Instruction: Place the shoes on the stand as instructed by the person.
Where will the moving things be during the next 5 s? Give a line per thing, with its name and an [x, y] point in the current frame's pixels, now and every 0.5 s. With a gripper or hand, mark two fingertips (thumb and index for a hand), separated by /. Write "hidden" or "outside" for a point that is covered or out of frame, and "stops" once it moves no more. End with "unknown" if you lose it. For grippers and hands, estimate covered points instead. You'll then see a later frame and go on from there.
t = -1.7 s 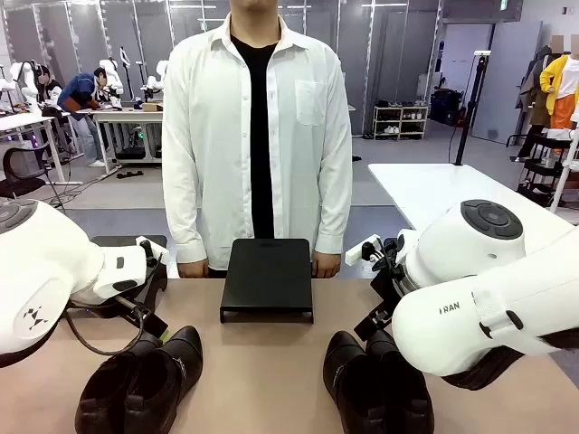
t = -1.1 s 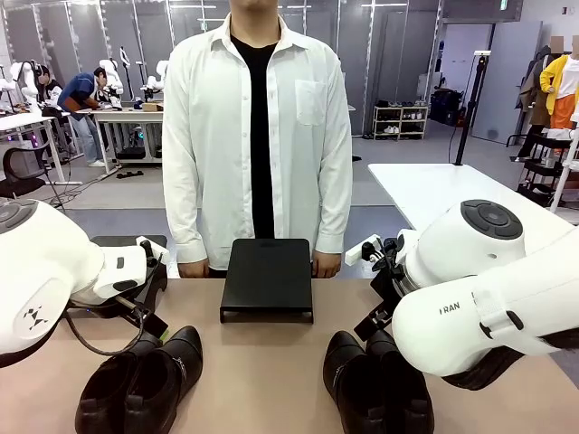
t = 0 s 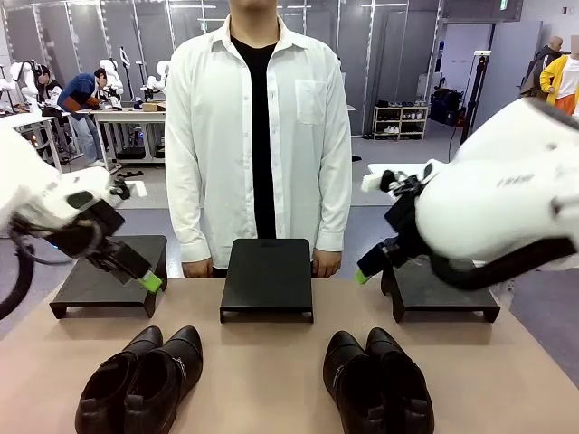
hand on the left: [211, 275]/[204, 282] [213, 275]/[206, 282] [217, 275]/[211, 282] [222, 275]/[216, 282] [228, 276]/[222, 282] [227, 279]/[221, 285] [224, 282]/[217, 290] [221, 285]/[213, 293] [219, 285]/[212, 293] [233, 283]/[227, 291] [251, 277]/[247, 287]
hand on the right: [315, 272]/[319, 278] [315, 272]/[319, 278] [317, 271]/[322, 278] [322, 269]/[326, 276] [326, 267]/[330, 274] [337, 247]/[349, 255] [350, 222]/[371, 232] [360, 201]/[388, 212] [359, 198]/[387, 208] [361, 195]/[389, 206] [364, 195]/[391, 205]
robot's left gripper: [156, 288]/[131, 279] [45, 255]/[52, 271] outside outside outside stops
robot's right gripper: [393, 266]/[360, 279] [463, 271]/[447, 259] outside outside outside outside outside outside outside outside outside

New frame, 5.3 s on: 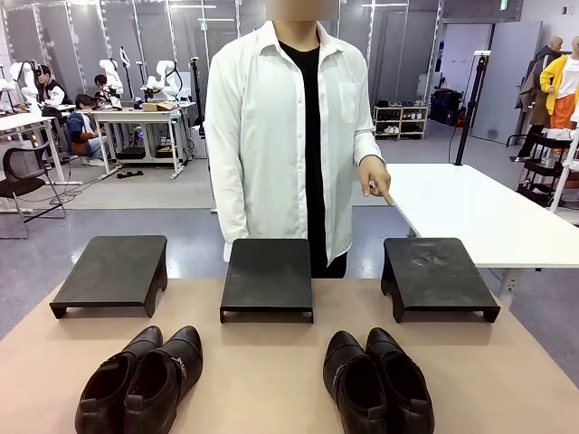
pair of black leather shoes: [379, 386] [379, 386] [379, 386] [379, 386] [379, 386] [379, 386] [379, 386] [379, 386] [380, 386] [380, 386] [390, 365]
robot's right gripper: outside [539, 290]/[502, 274] [478, 323]/[426, 320] [443, 340]/[389, 340] [425, 355]/[373, 358] [419, 374]/[368, 380] [418, 385]/[369, 393] [394, 398]/[375, 401] [381, 401]/[380, 401] [385, 399]/[381, 400] [404, 374]/[400, 374]

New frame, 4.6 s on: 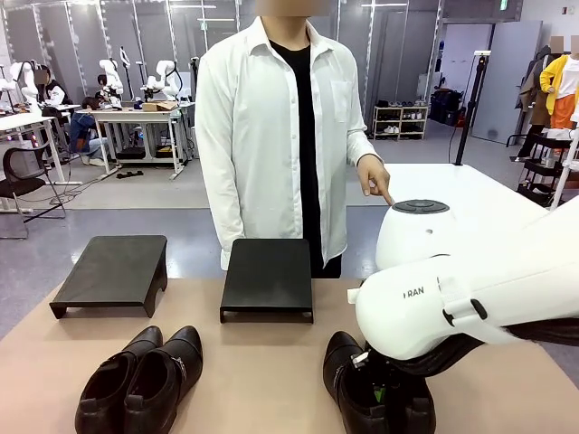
pair of black leather shoes: [380, 386] [392, 359] [405, 333] [413, 318] [428, 299] [449, 264] [449, 254] [450, 244] [447, 244] [443, 251] [439, 256]
hand on the right: [366, 194]/[393, 205] [365, 193]/[392, 204] [364, 191]/[391, 202] [361, 190]/[388, 200] [358, 188]/[385, 198] [357, 186]/[383, 196] [356, 185]/[382, 195] [355, 185]/[380, 195] [356, 185]/[381, 196] [357, 187]/[383, 197] [359, 188]/[385, 199]
robot's right gripper: [386, 399]/[381, 399] [410, 363]/[406, 363] [419, 316]/[415, 316] [421, 321]/[416, 321] [428, 305]/[424, 305] [467, 259]/[463, 260] [462, 243]/[459, 243] [457, 240]/[454, 240] [457, 245]/[454, 245] [452, 257]/[448, 257] [446, 261]/[443, 262]

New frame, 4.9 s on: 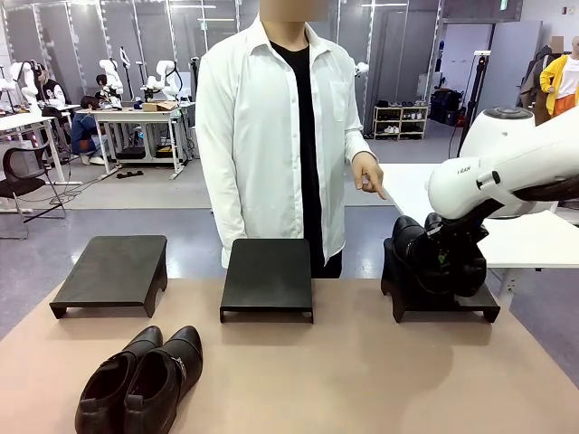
hand on the left: [242, 283]/[237, 292] [247, 282]/[241, 291] [251, 281]/[245, 290] [256, 279]/[251, 288] [257, 279]/[252, 288] [256, 279]/[251, 288] [252, 281]/[247, 290] [249, 282]/[243, 291] [245, 284]/[240, 293] [251, 275]/[245, 284] [256, 267]/[251, 276]
hand on the right: [358, 188]/[385, 199] [363, 189]/[389, 200] [367, 190]/[393, 200] [371, 190]/[396, 202] [373, 192]/[398, 203] [372, 192]/[398, 203] [371, 192]/[397, 203] [369, 192]/[396, 203] [368, 193]/[395, 203] [357, 213]/[374, 220] [346, 234]/[352, 237]
robot's right gripper: [446, 261]/[443, 261] [444, 263]/[441, 263] [441, 266]/[438, 266] [456, 262]/[425, 261] [459, 259]/[423, 258] [460, 259]/[423, 258] [460, 259]/[423, 258] [460, 257]/[422, 255] [486, 249]/[444, 239] [537, 285]/[500, 259] outside

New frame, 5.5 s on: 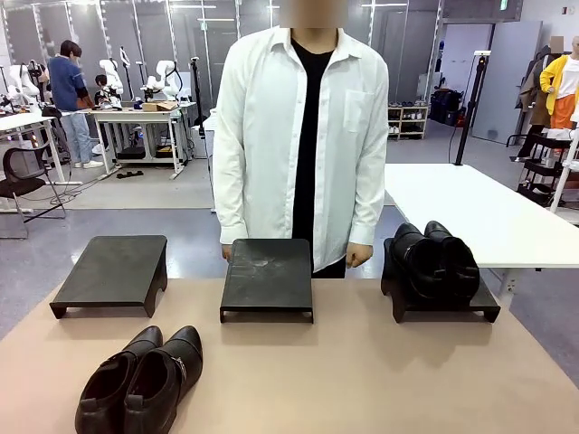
hand on the left: [238, 259]/[233, 265] [227, 269]/[222, 274] [219, 212]/[215, 219] [213, 171]/[214, 180] [225, 222]/[232, 238] [235, 218]/[239, 234] [247, 209]/[247, 225] [251, 206]/[249, 221] stops
hand on the right: [348, 263]/[352, 268] [342, 261]/[345, 265] [323, 262]/[328, 266] [325, 262]/[330, 266] [323, 267]/[328, 270] [322, 267]/[328, 271] [330, 262]/[335, 267] [332, 261]/[338, 266] [333, 261]/[339, 265] [334, 260]/[341, 265] [339, 262]/[345, 267]
robot's left gripper: outside outside outside outside outside outside outside [7, 257]/outside [100, 294]/[65, 316] [131, 325]/[90, 336] [143, 342]/[100, 352]

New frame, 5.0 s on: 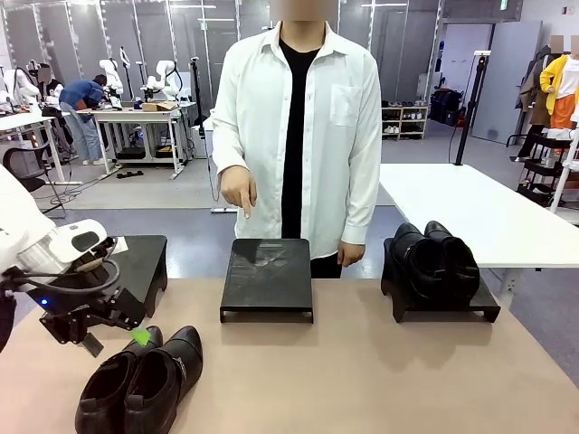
pair of black leather shoes: [139, 384] [139, 384] [139, 384] [140, 384] [140, 384] [141, 382] [127, 369] [127, 355] [148, 331] [170, 307] [183, 293]
robot's left gripper: [143, 342]/[100, 352] [152, 363]/[108, 370] [152, 381]/[107, 388] [147, 398]/[134, 399] [139, 400]/[134, 400] [139, 393]/[134, 393] [123, 375]/[119, 375] [124, 361]/[120, 361] [119, 369]/[115, 369] [143, 341]/[139, 341] [198, 284]/[194, 284]

